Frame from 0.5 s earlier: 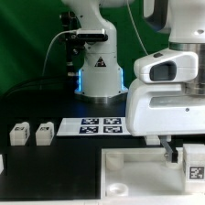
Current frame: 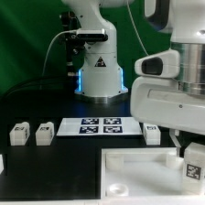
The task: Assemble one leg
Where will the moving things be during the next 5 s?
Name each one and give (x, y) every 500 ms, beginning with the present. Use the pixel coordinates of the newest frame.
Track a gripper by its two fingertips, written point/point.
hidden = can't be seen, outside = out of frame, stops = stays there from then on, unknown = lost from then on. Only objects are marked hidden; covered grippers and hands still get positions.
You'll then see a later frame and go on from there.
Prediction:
white table leg with tags: (195, 168) (195, 168) (194, 168) (194, 168) (194, 168) (194, 168) (193, 168) (191, 168) (194, 170) (189, 169) (187, 170)
white square tabletop: (154, 173) (154, 173) (154, 173) (154, 173) (154, 173) (154, 173) (153, 173) (153, 173) (154, 170) (150, 168) (149, 172)
gripper: (188, 158)/outside (195, 157)/(203, 167) (193, 154)/outside (177, 156)/outside (175, 160)/outside (166, 164)/outside (177, 164)/(199, 165) (184, 160)/(200, 166) (196, 159)/(197, 170) (191, 159)/(187, 169) (193, 152)/(187, 173)

